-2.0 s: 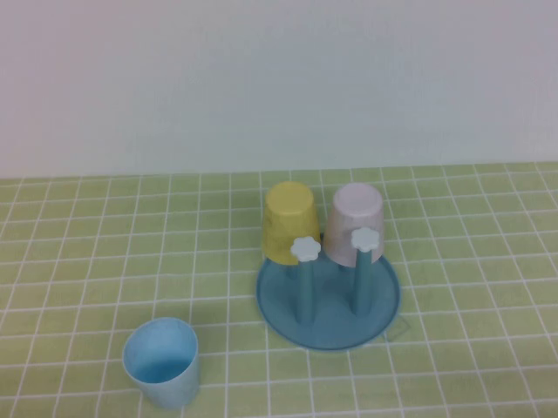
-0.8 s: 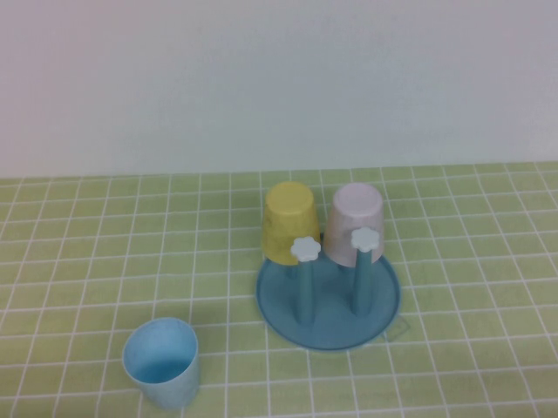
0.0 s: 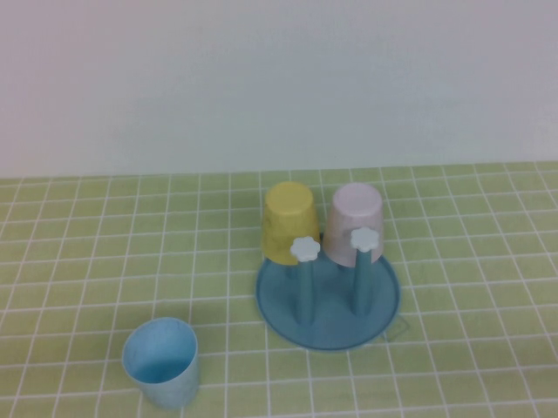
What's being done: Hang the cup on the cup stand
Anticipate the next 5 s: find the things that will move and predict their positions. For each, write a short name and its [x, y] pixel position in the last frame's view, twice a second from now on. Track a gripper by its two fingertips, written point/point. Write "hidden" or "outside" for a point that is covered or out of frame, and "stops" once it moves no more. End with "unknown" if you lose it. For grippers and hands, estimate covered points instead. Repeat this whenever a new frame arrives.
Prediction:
light blue cup: [162, 362] [162, 362] [162, 362] [162, 362] [162, 362] [162, 362] [228, 348] [337, 324] [447, 300] [524, 298] [542, 309]
robot's left gripper: outside outside outside [29, 302]/[39, 301] [85, 303]/[117, 303] [120, 327]/[148, 339] [143, 335]/[147, 337] [156, 307]/[156, 307] [375, 240]/[375, 240] [517, 274]/[517, 274] [536, 293]/[536, 293]
robot's right gripper: outside outside outside outside outside outside outside outside outside outside [551, 393]/outside

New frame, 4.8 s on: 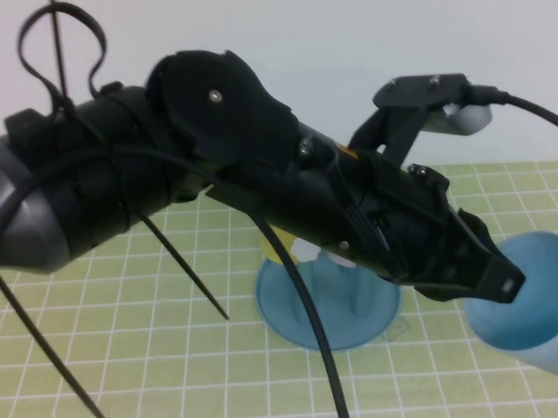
light blue cup: [539, 305] [546, 314] [537, 330] [540, 332] [549, 326] [555, 321] [555, 318] [548, 243] [541, 168] [534, 93] [545, 102]
robot's left gripper: [534, 290]/[534, 290] [536, 295]/[536, 295] [446, 238]/[489, 263] [507, 266]/[554, 313] outside outside outside outside outside outside outside
robot's right gripper: outside [549, 386]/outside [548, 394]/outside [555, 407]/outside [556, 406]/outside [555, 402]/outside [551, 397]/outside outside outside outside outside

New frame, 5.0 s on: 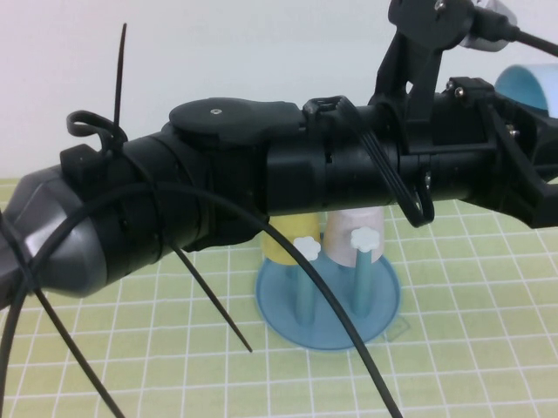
light blue cup: [545, 102] [549, 105] [552, 108] [551, 106] [541, 95] [545, 102] [552, 118] hidden hidden hidden [556, 161]

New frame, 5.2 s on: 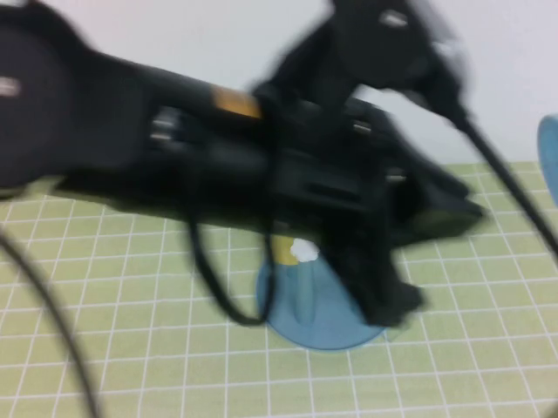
light blue cup: [556, 161] [497, 218] [411, 229] [306, 211] [303, 225] [303, 250] [305, 275] [302, 276] stops
robot's left gripper: [452, 202]/[452, 202] [193, 194]/[193, 194] [33, 293]/[33, 293] [5, 276]/[5, 276] outside outside outside outside outside outside outside
robot's right gripper: outside [507, 195]/[517, 205] [402, 195]/[434, 176] [272, 201]/[308, 181] [269, 226]/[303, 198] [267, 252]/[303, 223] [267, 246]/[302, 215] [307, 128]/[309, 125] [330, 107]/[330, 107] [324, 115]/[324, 115] [407, 18]/[407, 18]

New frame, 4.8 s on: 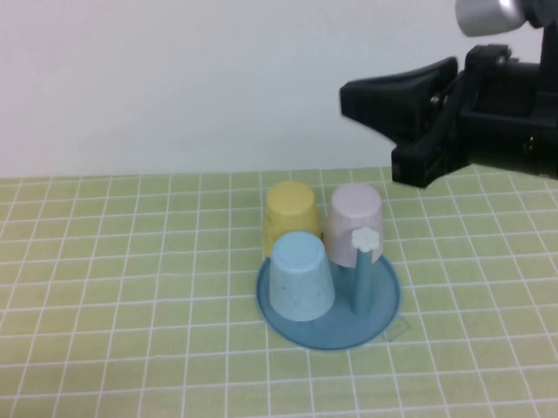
robot's right gripper: [343, 93]/[343, 93] outside outside outside outside outside outside stops

